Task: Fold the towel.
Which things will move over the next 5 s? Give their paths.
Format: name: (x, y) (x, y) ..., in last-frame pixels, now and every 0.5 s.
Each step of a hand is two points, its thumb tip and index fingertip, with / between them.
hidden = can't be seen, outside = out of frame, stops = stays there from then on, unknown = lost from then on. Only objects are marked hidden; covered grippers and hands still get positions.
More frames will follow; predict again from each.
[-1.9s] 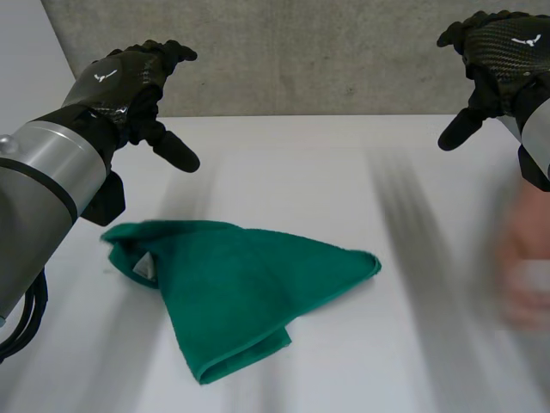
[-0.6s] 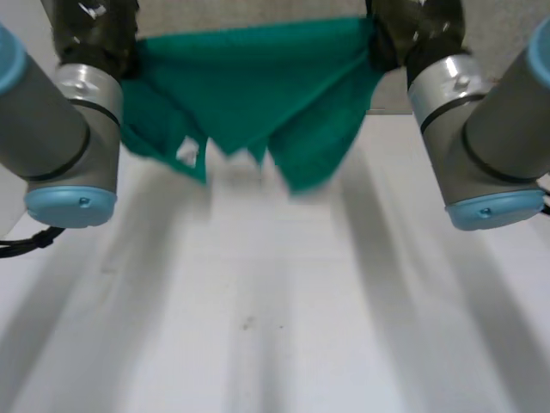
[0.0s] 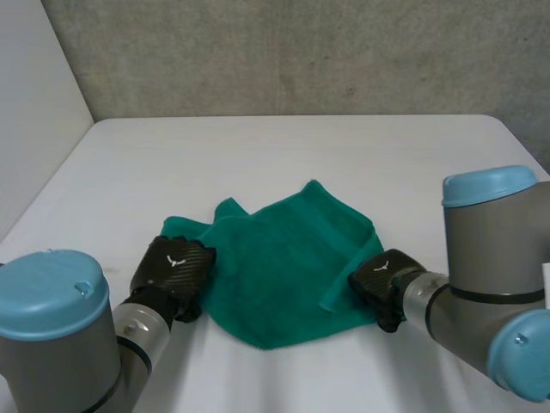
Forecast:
green towel: (277, 267) (294, 291) (302, 301) (304, 300) (271, 199) (238, 144) (257, 238) (256, 237) (260, 225) (288, 256) (279, 250)
left robot hand: (194, 313)/(211, 267) (176, 292)/(194, 227) (166, 273)/(181, 215) (161, 257)/(172, 222) (149, 166)/(158, 144) (157, 157)/(168, 131) (169, 267)/(184, 237) (160, 271)/(176, 240) (149, 265)/(164, 235) (167, 285)/(180, 256) (163, 305)/(174, 230)
right robot hand: (387, 327)/(355, 288) (374, 288)/(335, 230) (345, 262)/(309, 208) (306, 246)/(280, 212) (309, 152)/(292, 131) (349, 169)/(323, 132) (344, 273)/(299, 225) (322, 247)/(293, 220) (378, 158)/(359, 133) (457, 299)/(414, 257) (462, 233)/(446, 206)

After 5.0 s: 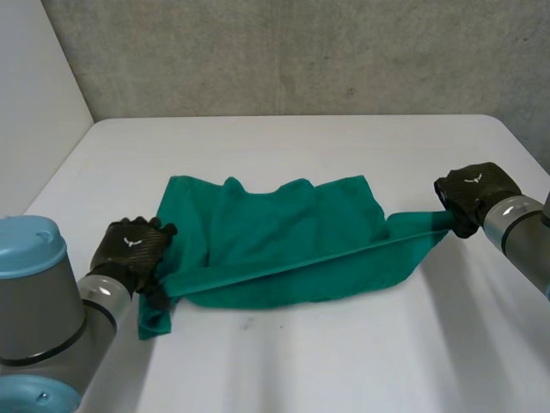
green towel: (279, 250) (284, 249) (302, 231) (271, 219) (222, 192) (198, 177) (196, 185) (168, 196) (179, 208) (179, 208) (192, 207)
left robot hand: (163, 305)/(174, 230) (150, 308)/(156, 281) (84, 251)/(100, 219) (114, 108)/(125, 86) (106, 87)/(116, 63) (104, 59)/(117, 35) (112, 65)/(125, 36) (44, 90)/(52, 62) (65, 119)/(75, 89) (66, 120)/(76, 91) (64, 132)/(74, 103)
right robot hand: (462, 233)/(446, 206) (481, 246)/(465, 219) (541, 260)/(507, 220) (502, 120)/(482, 77) (369, 262)/(351, 202) (292, 307)/(280, 244) (261, 293)/(253, 243) (241, 300)/(227, 244) (232, 297)/(220, 250) (243, 278)/(232, 241) (295, 200)/(282, 174)

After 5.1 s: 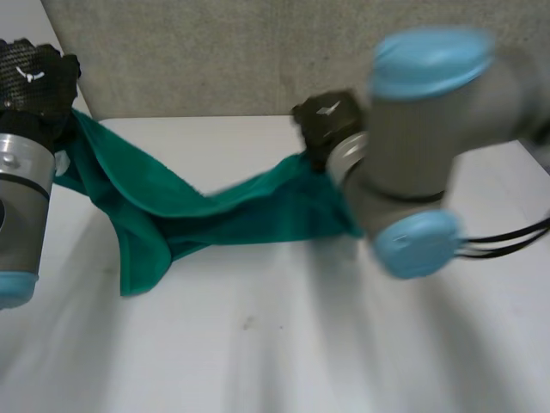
green towel: (199, 206) (279, 265) (253, 56) (268, 112) (282, 169) (297, 225) (310, 237) (324, 249) (335, 258) stops
left robot hand: (63, 138)/(73, 108) (143, 264)/(162, 228) outside outside outside (123, 297)/(133, 262) (138, 276)/(150, 242) (152, 256)/(167, 222) (164, 240)/(180, 207) (162, 242)/(178, 209) (160, 245)/(175, 212)
right robot hand: (318, 168)/(304, 142) (438, 287)/(398, 251) outside outside outside (508, 265)/(494, 241) (497, 265)/(482, 233) (487, 265)/(471, 226) (480, 270)/(463, 225) (489, 293)/(469, 255) (498, 317)/(474, 284)

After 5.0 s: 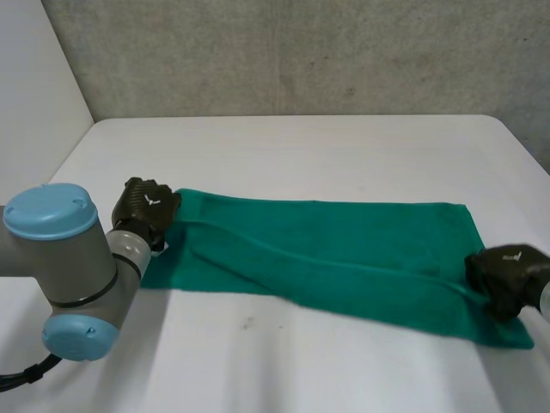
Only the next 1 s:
green towel: (335, 258) (337, 238) (335, 235)
left robot hand: (160, 245)/(175, 212) (171, 199)/(184, 170) (185, 197)/(197, 170)
right robot hand: (498, 317)/(474, 284) (487, 225)/(473, 205) (462, 217)/(449, 163)

